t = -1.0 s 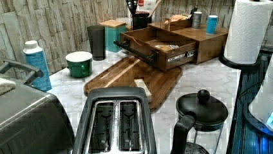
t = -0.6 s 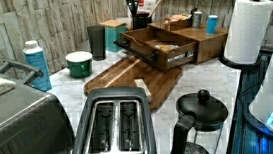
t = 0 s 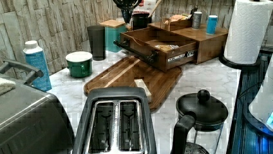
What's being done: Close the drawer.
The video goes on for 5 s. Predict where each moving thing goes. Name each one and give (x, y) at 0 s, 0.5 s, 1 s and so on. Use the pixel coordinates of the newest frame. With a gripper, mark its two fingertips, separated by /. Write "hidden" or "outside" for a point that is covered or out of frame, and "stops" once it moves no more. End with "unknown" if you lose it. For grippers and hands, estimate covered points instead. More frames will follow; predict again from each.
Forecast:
wooden drawer with black handle: (159, 47) (159, 47) (159, 47) (159, 47) (159, 47) (159, 47) (162, 46) (167, 45) (180, 41) (185, 40) (186, 40)
black robot gripper: (126, 23)/(128, 23) (129, 45)/(131, 45) (127, 58)/(129, 59) (123, 57)/(126, 58) (111, 52)/(113, 52) (126, 56)/(128, 56) (130, 56)/(132, 56) (135, 55)/(138, 56) (150, 49)/(152, 49) (156, 48)/(158, 48) (157, 47)/(159, 48)

